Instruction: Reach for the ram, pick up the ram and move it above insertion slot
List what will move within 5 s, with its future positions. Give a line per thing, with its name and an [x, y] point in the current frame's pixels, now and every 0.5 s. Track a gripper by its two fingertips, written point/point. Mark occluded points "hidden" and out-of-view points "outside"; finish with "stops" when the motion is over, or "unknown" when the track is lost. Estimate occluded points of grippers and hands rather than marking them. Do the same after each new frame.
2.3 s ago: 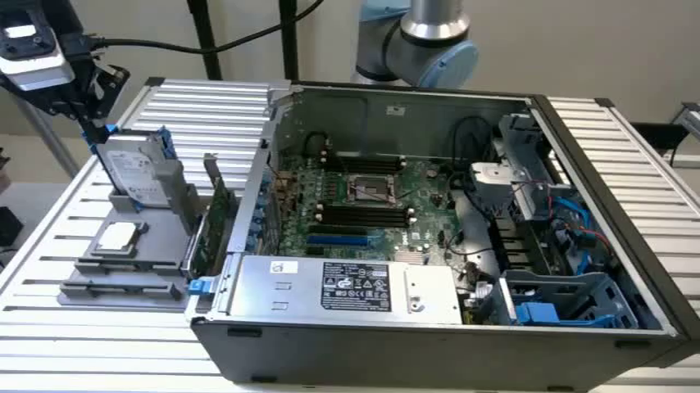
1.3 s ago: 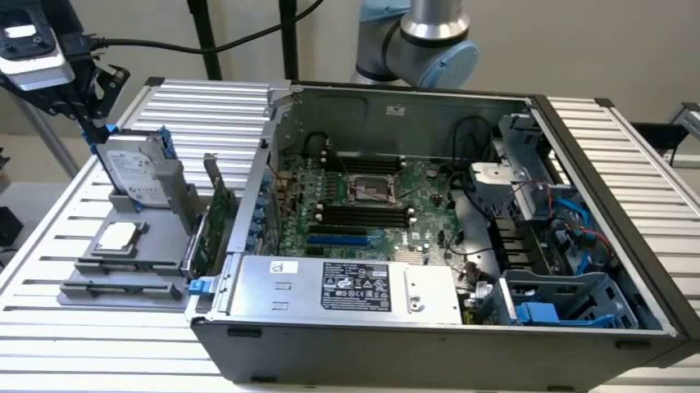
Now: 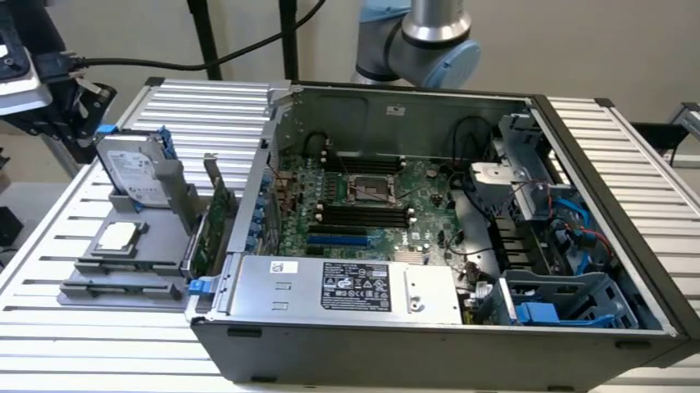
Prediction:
gripper: [91, 157]/[90, 157] [83, 171]/[82, 171] [81, 182]/[80, 182] [81, 194]/[80, 194] [81, 206]/[81, 206] stops

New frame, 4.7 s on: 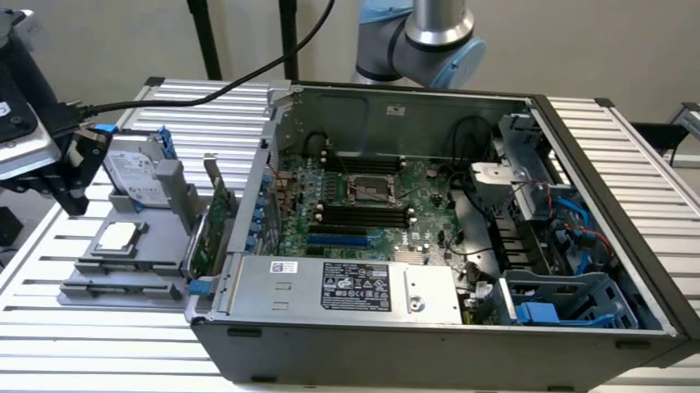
gripper: [82, 209]/[81, 209] [82, 210]/[81, 210] [83, 211]/[82, 211] [83, 212]/[83, 212] [85, 214]/[84, 214] [86, 217]/[85, 217] [88, 219]/[87, 219] [89, 222]/[89, 222] [90, 224]/[90, 224] stops

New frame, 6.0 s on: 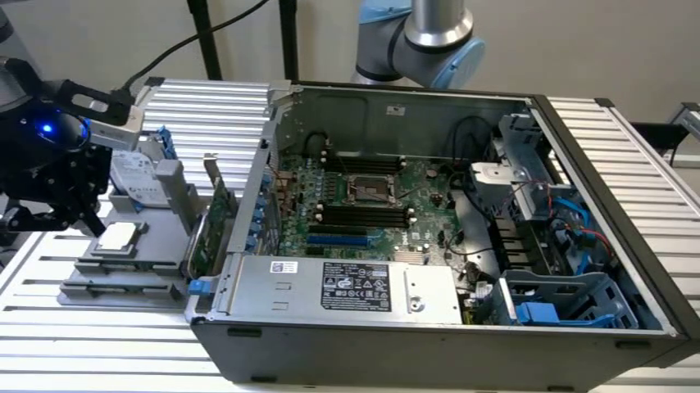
gripper: [95, 231]/[94, 232] [96, 233]/[96, 233] [96, 234]/[96, 235] [96, 235]/[96, 236] [99, 231]/[93, 241] [104, 229]/[90, 252] [104, 239]/[90, 262] [105, 248]/[91, 271] [107, 253]/[95, 276] [110, 257]/[98, 280] [112, 262]/[101, 285]

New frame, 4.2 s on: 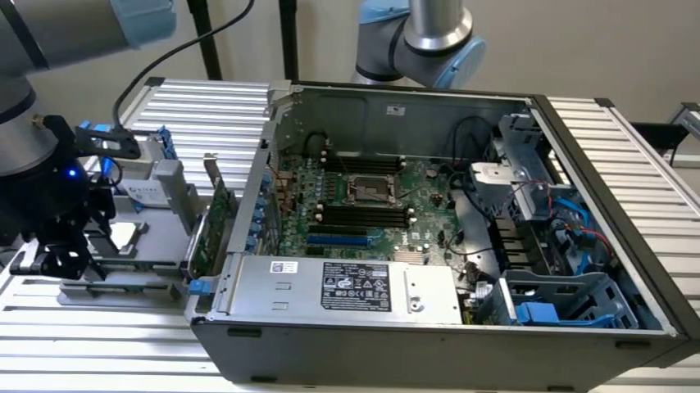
gripper: [108, 254]/[96, 278] [111, 259]/[99, 282] [114, 263]/[102, 287] [116, 267]/[105, 290] [119, 271]/[108, 294] [122, 275]/[111, 298] [124, 278]/[114, 301] [126, 279]/[116, 301] stops

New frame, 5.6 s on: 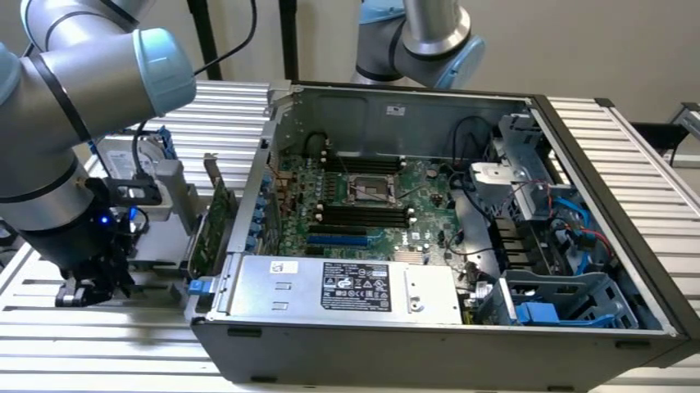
green RAM stick: [120, 289] [120, 289] [120, 289] [120, 289] [120, 289] [119, 286] [116, 280] [112, 272] [108, 264] [108, 253] [108, 242]
gripper: [124, 287]/[120, 297] [123, 288]/[120, 296] [122, 290]/[121, 294] [122, 291]/[121, 293] [122, 290]/[121, 293] [120, 288]/[119, 291] [118, 283]/[117, 286] [113, 274]/[111, 277] [110, 264]/[109, 267] [109, 254]/[108, 256] [110, 242]/[108, 245]

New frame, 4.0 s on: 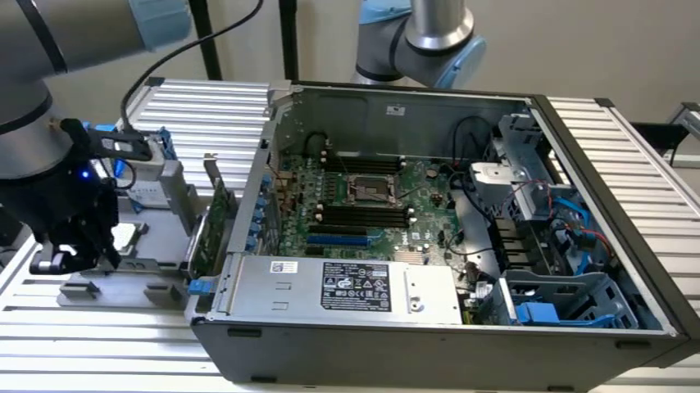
green RAM stick: [108, 264] [108, 253] [108, 242] [108, 230] [109, 217] [119, 204] [131, 191] [142, 178] [154, 165] [177, 162] [203, 162]
gripper: [110, 264]/[109, 267] [109, 254]/[108, 256] [110, 242]/[108, 245] [112, 230]/[111, 233] [117, 217]/[115, 220] [123, 203]/[121, 206] [132, 188]/[130, 191] [145, 172]/[143, 175] [166, 163]/[165, 166] [191, 162]/[190, 165] [217, 162]/[216, 165]

